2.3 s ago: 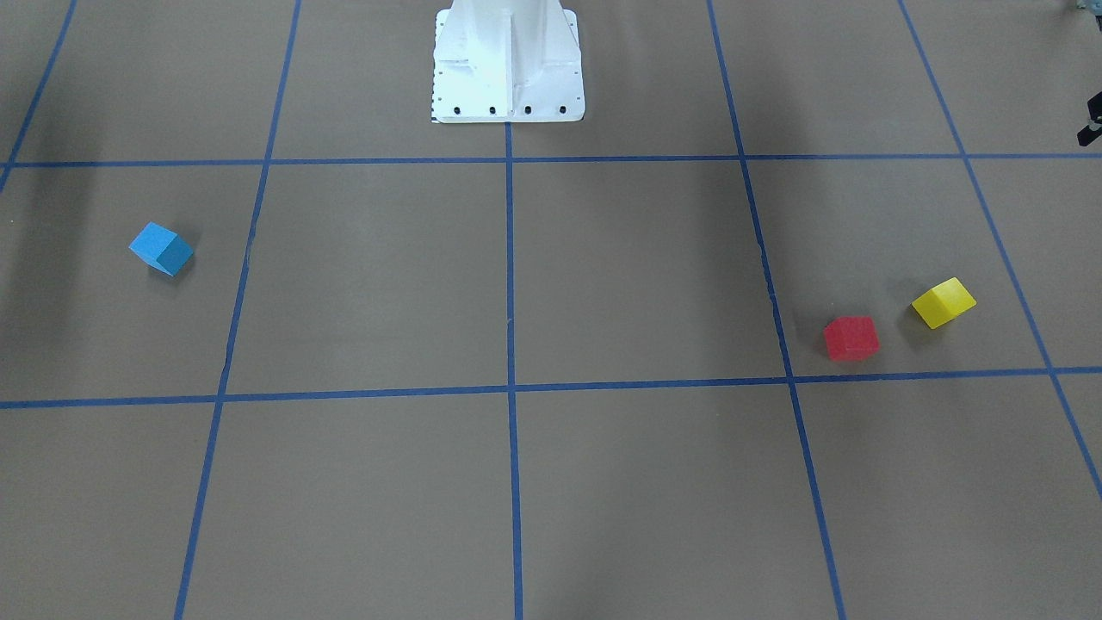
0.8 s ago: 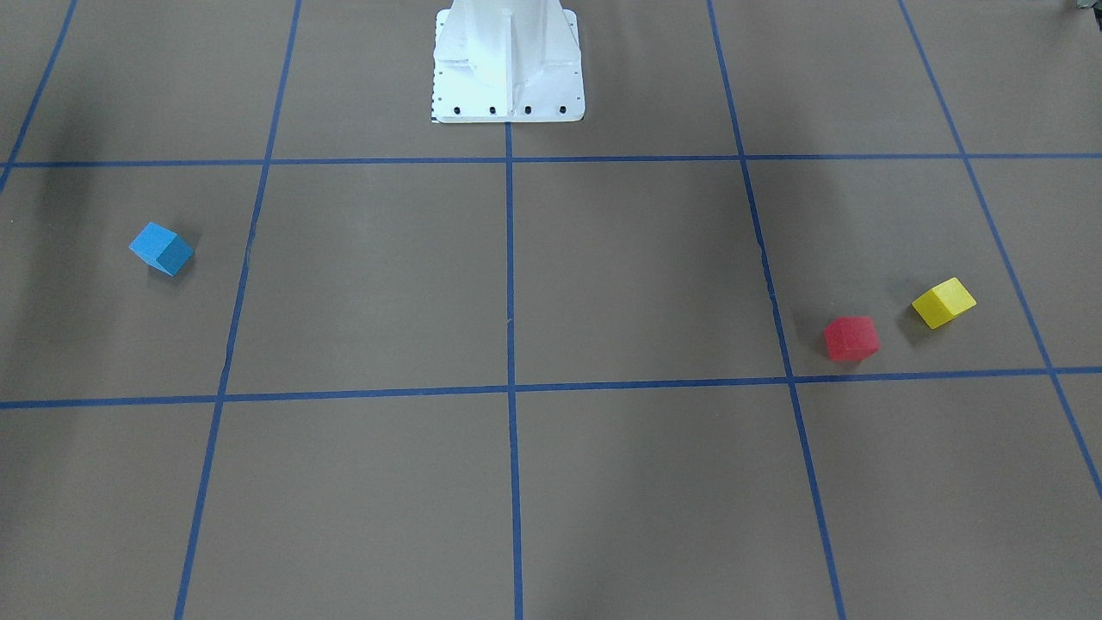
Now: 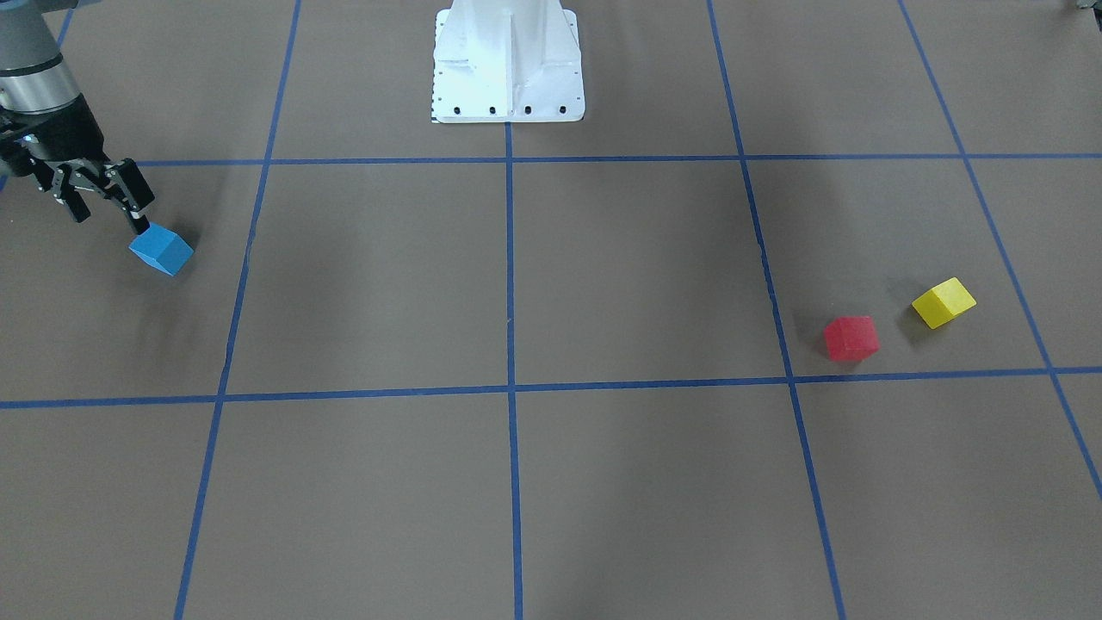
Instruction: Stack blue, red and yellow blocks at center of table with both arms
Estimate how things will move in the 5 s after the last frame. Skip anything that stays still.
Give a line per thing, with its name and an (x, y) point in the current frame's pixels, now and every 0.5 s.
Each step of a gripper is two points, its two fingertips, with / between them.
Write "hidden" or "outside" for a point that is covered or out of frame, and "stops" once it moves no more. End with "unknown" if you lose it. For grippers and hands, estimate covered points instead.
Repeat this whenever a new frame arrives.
blue block: (162, 250) (162, 250) (158, 248) (154, 247) (234, 261) (344, 282) (410, 290) (466, 294) (516, 298) stops
robot's right gripper: (143, 234)/(91, 222) (164, 242)/(114, 223) (180, 258)/(130, 237) (176, 261)/(142, 247) (209, 259)/(174, 255) (361, 294)/(325, 297) (502, 312)/(465, 315) (536, 314)/(501, 317) (538, 312)/(502, 315) (544, 310)/(484, 315) (445, 360)/(364, 363)

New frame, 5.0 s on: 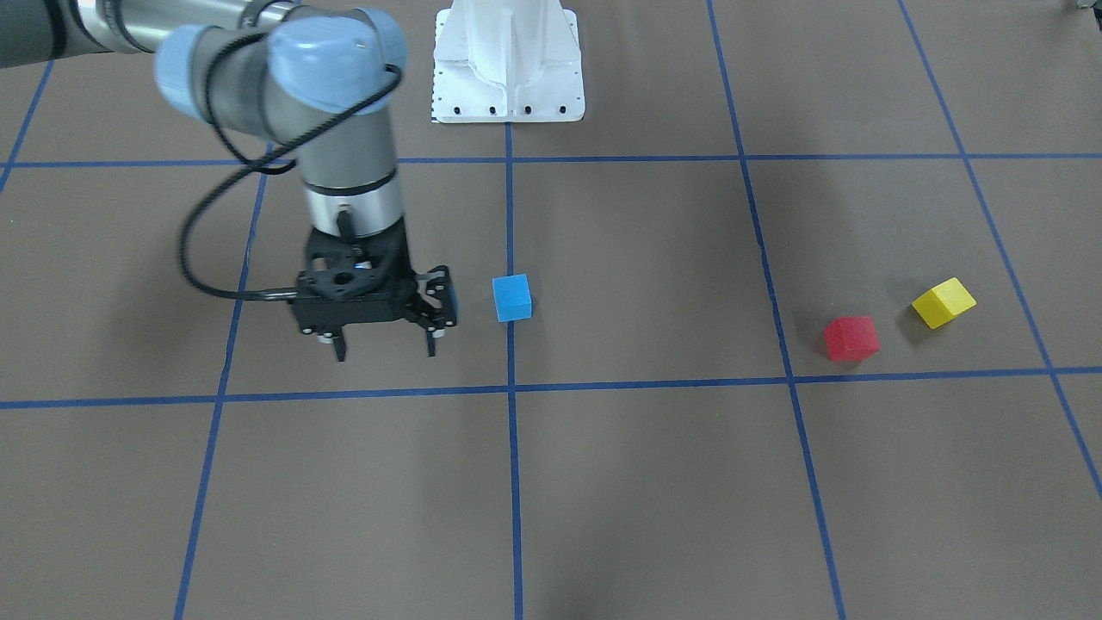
red block: (851, 338) (851, 338) (851, 338) (851, 338) (851, 338) (828, 330) (792, 319) (738, 307) (613, 292) (519, 280) (509, 277)
robot's left gripper: outside outside (1019, 252)/(950, 242) (900, 306)/(838, 308) (881, 341)/(820, 336) (881, 347)/(824, 342) (836, 329)/(802, 323) (750, 311)/(712, 307) (602, 275)/(564, 277) (536, 285)/(499, 291) (525, 277)/(489, 281)
robot's right gripper: (423, 363)/(340, 367) (39, 356)/outside outside outside outside outside outside outside outside stops

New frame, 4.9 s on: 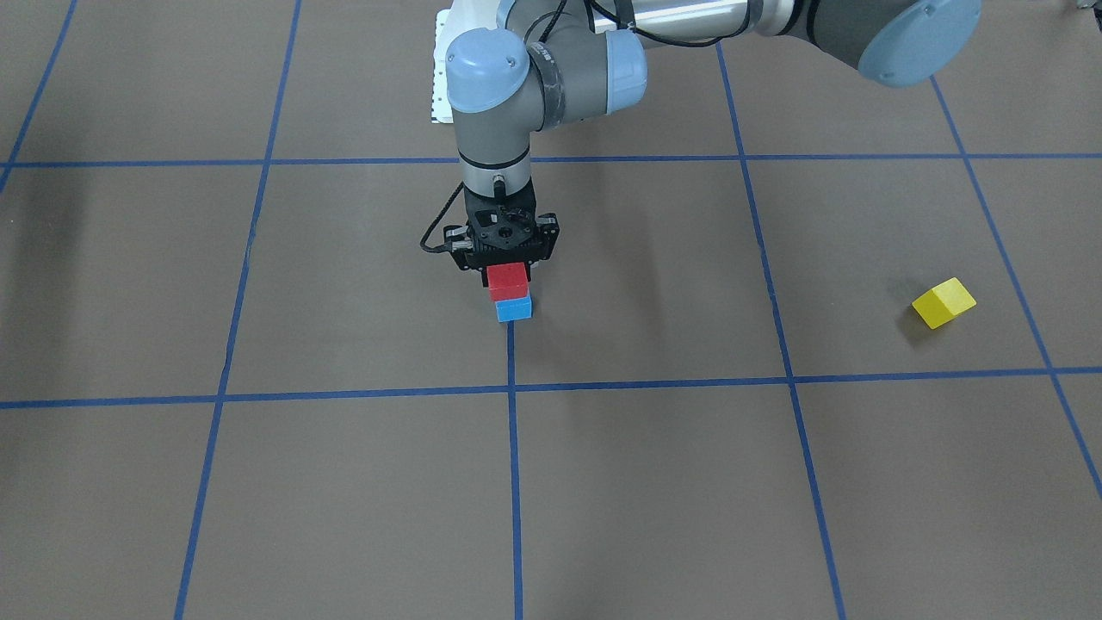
robot's left gripper: (526, 279)/(490, 284) (530, 278)/(495, 281) (531, 279)/(496, 282) (531, 280)/(496, 283) (531, 280)/(496, 283) (532, 280)/(496, 283) (540, 275)/(485, 280) (623, 255)/(557, 249) (846, 251)/(778, 228) (1002, 268)/(942, 230) (1014, 293)/(959, 255)

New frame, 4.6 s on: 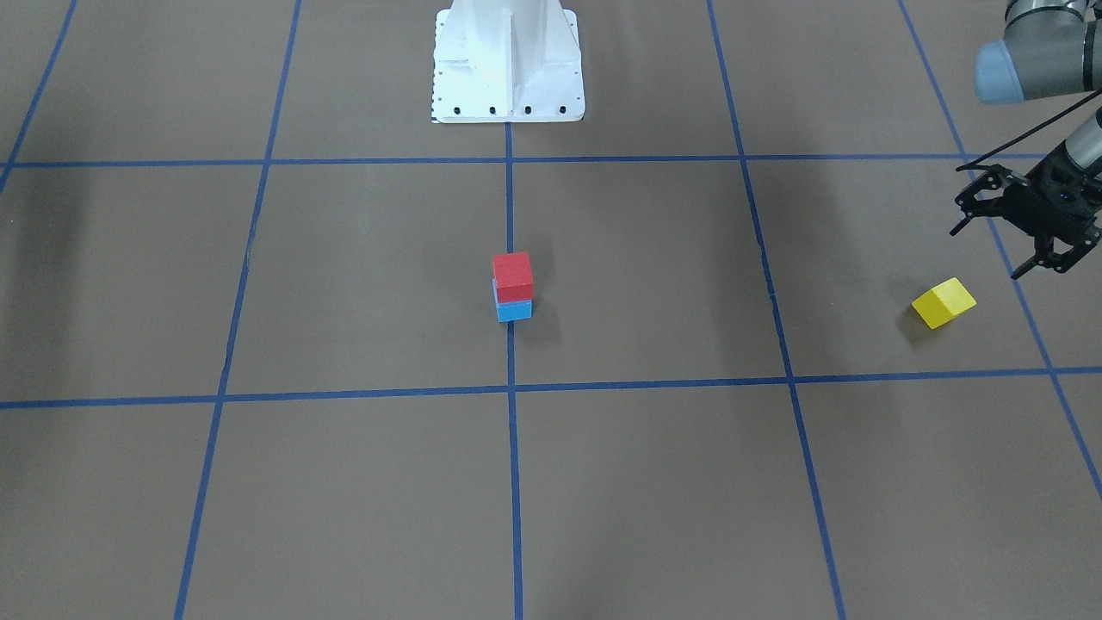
yellow block: (944, 303) (944, 303) (944, 303) (944, 303) (944, 303) (935, 297) (910, 298) (847, 318) (750, 316) (597, 278) (540, 267)
robot's left gripper: (1013, 274)/(956, 235) (1009, 297)/(954, 259) (992, 326)/(939, 287) (974, 323)/(924, 284) (963, 314)/(917, 275) (952, 311)/(916, 280) (928, 305)/(901, 282) (878, 325)/(847, 306) (770, 333)/(733, 322) (610, 279)/(570, 276) (533, 269)/(493, 270)

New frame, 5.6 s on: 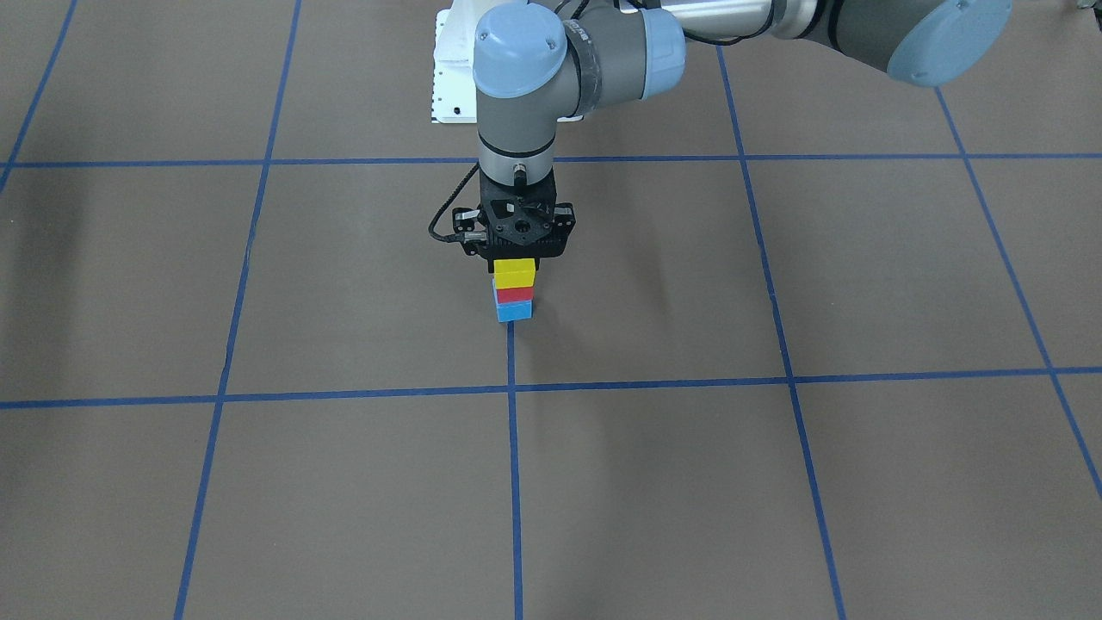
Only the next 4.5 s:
robot's left gripper: (534, 266)/(496, 268) (533, 263)/(496, 266) (535, 261)/(491, 264) (538, 251)/(481, 254) (646, 189)/(571, 181) (945, 205)/(858, 184) outside/(1040, 188) outside outside outside

